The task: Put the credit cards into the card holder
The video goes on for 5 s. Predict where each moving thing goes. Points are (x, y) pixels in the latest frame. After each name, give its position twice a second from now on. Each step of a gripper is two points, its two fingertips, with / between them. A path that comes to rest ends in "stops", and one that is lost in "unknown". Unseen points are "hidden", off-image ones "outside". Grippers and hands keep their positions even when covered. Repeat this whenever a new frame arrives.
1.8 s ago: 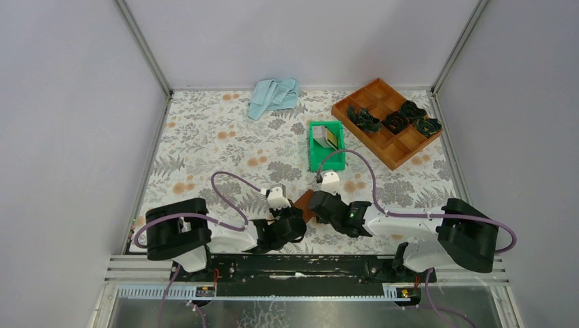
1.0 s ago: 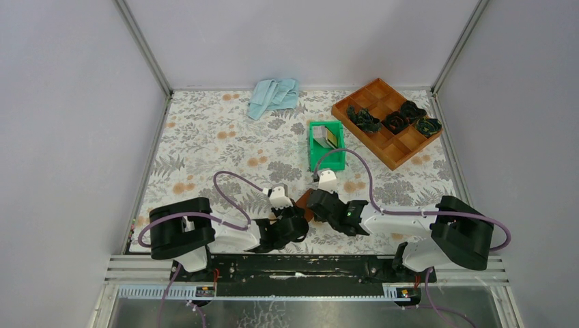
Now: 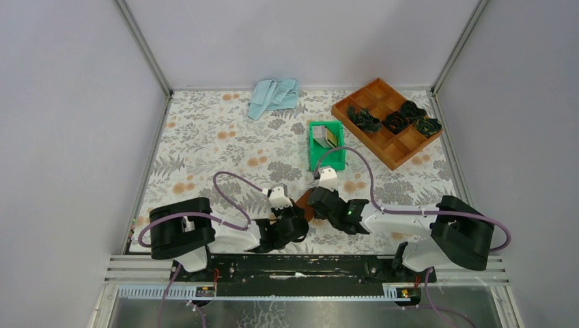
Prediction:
robot's left gripper: (302, 209)/(302, 209) (302, 209)/(302, 209) (302, 209)/(302, 209) (302, 209)/(302, 209) (291, 209)/(292, 209) (282, 204)/(285, 203) (280, 200)/(281, 200) (286, 204)/(286, 204) (292, 214)/(292, 214) (292, 216)/(292, 216) (288, 213)/(291, 212)
robot's right gripper: (316, 204)/(324, 202) (320, 205)/(328, 203) (321, 207)/(330, 205) (318, 206)/(326, 204) (318, 205)/(326, 203) (322, 205)/(327, 204) (324, 207)/(324, 207) (317, 200)/(317, 200) (312, 194)/(312, 194) (311, 190)/(311, 190) (316, 187)/(322, 185)

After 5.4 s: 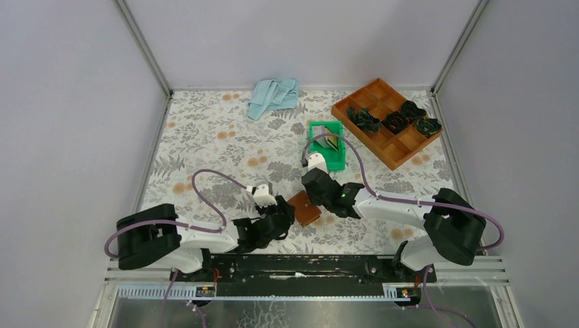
robot's left gripper: (283, 208)/(293, 206) (276, 206)/(287, 203) (270, 203)/(286, 198) (270, 205)/(283, 202) (271, 203)/(284, 199) (267, 204)/(279, 199) (265, 205)/(277, 200) (265, 205)/(277, 200) (266, 207)/(278, 203) (279, 204)/(290, 202) (284, 207)/(294, 205)
robot's right gripper: (312, 192)/(319, 189) (307, 191)/(322, 184) (305, 173)/(329, 164) (309, 189)/(318, 183) (307, 201)/(315, 195) (304, 204)/(310, 200) (307, 202)/(310, 200) stops

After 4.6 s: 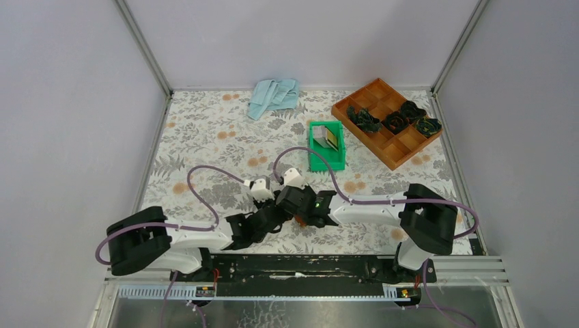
robot's right gripper: (309, 200)/(309, 200) (307, 202)/(307, 202) (304, 205)/(304, 205) (302, 209)/(302, 209) (301, 209)/(301, 209) (302, 209)/(302, 209) (303, 206)/(303, 206) (303, 203)/(303, 203) stops

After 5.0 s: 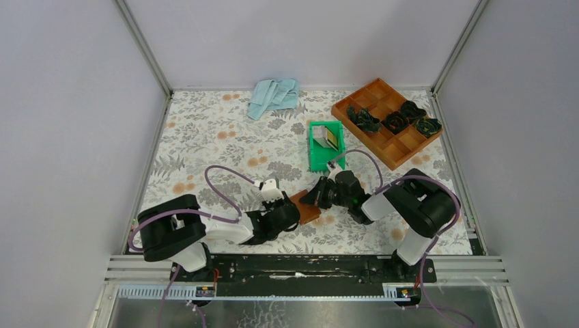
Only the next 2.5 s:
robot's left gripper: (290, 205)/(294, 204) (291, 205)/(295, 204) (291, 205)/(295, 204) (286, 205)/(295, 203) (275, 195)/(295, 190) (259, 193)/(282, 187)
robot's right gripper: (302, 201)/(302, 201) (304, 201)/(304, 201) (303, 200)/(303, 200) (306, 197)/(307, 197) (306, 188)/(320, 187) (331, 185)/(355, 185)

